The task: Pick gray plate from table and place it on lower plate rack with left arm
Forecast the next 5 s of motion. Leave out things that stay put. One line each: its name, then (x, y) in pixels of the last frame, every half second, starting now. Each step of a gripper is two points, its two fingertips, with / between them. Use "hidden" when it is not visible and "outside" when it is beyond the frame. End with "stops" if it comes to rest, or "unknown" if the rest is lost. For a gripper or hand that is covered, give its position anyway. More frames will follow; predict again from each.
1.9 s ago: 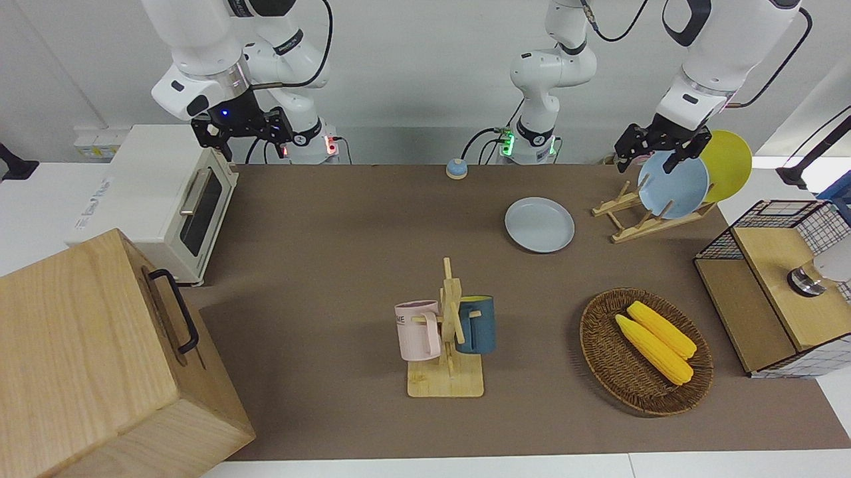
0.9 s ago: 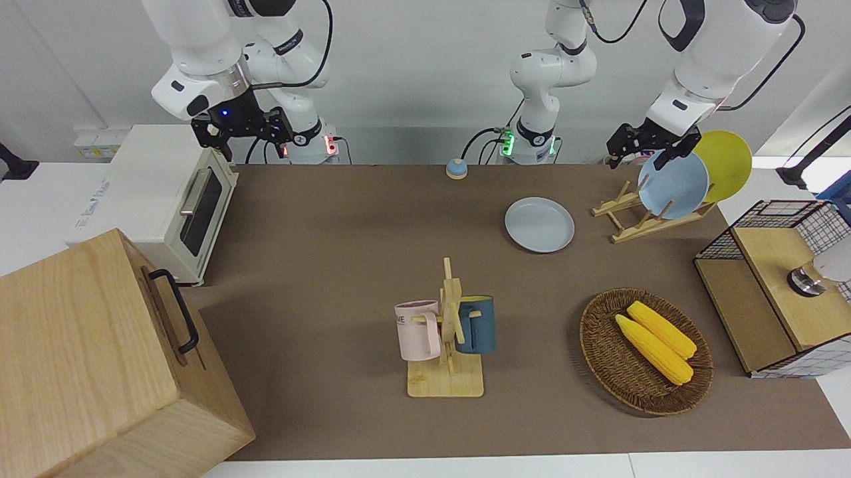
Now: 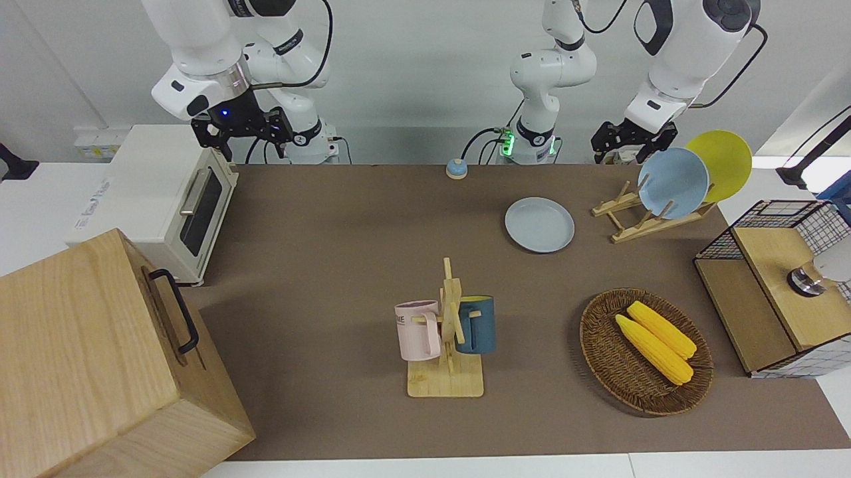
gray plate: (540, 224) (540, 224) (540, 224) (540, 224) (540, 224) (539, 225) (539, 225) (539, 226) (539, 226) (545, 227) (562, 193)
robot's left gripper: (599, 161)/(638, 160) (587, 179)/(624, 178) (576, 201)/(609, 200) (565, 212)/(597, 211) (557, 220)/(588, 219) (555, 223)/(583, 222) (567, 225)/(570, 225) (568, 225)/(569, 224) (578, 222)/(580, 222) (596, 201)/(597, 201) (605, 179)/(606, 179)

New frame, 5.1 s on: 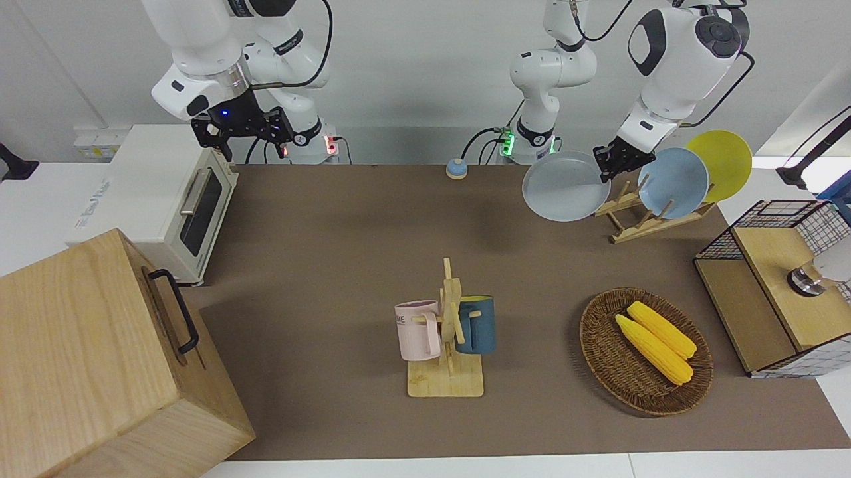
gray plate: (565, 187) (565, 187) (604, 173) (630, 168) (647, 164) (664, 162) (653, 174) (637, 193) stops
robot's left gripper: (605, 179)/(607, 179) (613, 174)/(615, 174) (643, 156)/(645, 156) (675, 142)/(677, 141) (698, 136)/(700, 135) (704, 135)/(706, 134) (683, 150)/(685, 149) (665, 175)/(667, 174) stops

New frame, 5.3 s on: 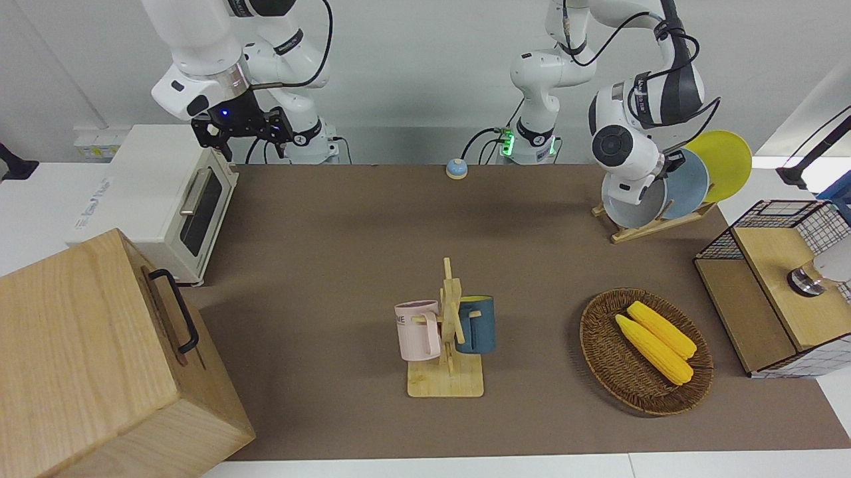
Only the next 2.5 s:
robot's left gripper: (662, 176)/(664, 175) (654, 181)/(670, 174) (638, 185)/(675, 169) (622, 188)/(660, 172) (610, 185)/(646, 172) (617, 174)/(658, 168)

